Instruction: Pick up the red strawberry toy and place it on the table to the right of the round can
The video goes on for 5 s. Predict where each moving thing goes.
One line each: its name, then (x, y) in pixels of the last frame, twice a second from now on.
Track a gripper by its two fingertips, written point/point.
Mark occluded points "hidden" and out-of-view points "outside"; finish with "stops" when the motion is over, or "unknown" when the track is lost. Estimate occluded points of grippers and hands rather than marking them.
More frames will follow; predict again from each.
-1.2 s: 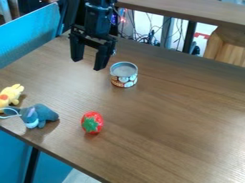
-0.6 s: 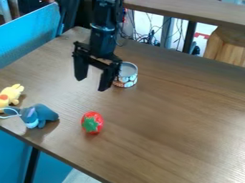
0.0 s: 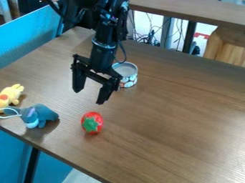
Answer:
red strawberry toy: (92, 123) (91, 123) (87, 121) (85, 117) (105, 101) (149, 79) (173, 90) (176, 93) stops
black robot gripper: (78, 91)/(100, 103) (78, 100)/(99, 113) (74, 110)/(96, 125) (74, 114)/(94, 127) (95, 100)/(112, 112) (141, 79)/(155, 90) (166, 89)/(179, 101) (160, 85)/(173, 98) (144, 75)/(159, 88) (121, 66)/(137, 79) (70, 60)/(84, 74)

